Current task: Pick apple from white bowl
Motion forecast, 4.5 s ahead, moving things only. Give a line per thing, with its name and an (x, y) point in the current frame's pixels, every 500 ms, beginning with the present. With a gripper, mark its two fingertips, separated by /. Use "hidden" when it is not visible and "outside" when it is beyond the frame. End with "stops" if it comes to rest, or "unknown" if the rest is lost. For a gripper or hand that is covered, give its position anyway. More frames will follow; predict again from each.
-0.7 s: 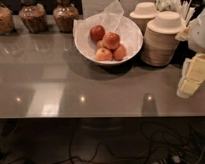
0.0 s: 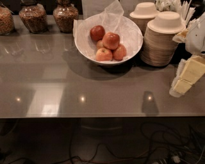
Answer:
robot gripper: (174, 94)/(174, 39) (154, 82)/(164, 34) (134, 70)/(154, 29) (123, 57)/(145, 18) (115, 53)/(135, 15) (108, 52)/(125, 17) (103, 54)/(119, 22) (102, 54)/(116, 27) (103, 52)/(113, 30) (104, 50)/(111, 33)

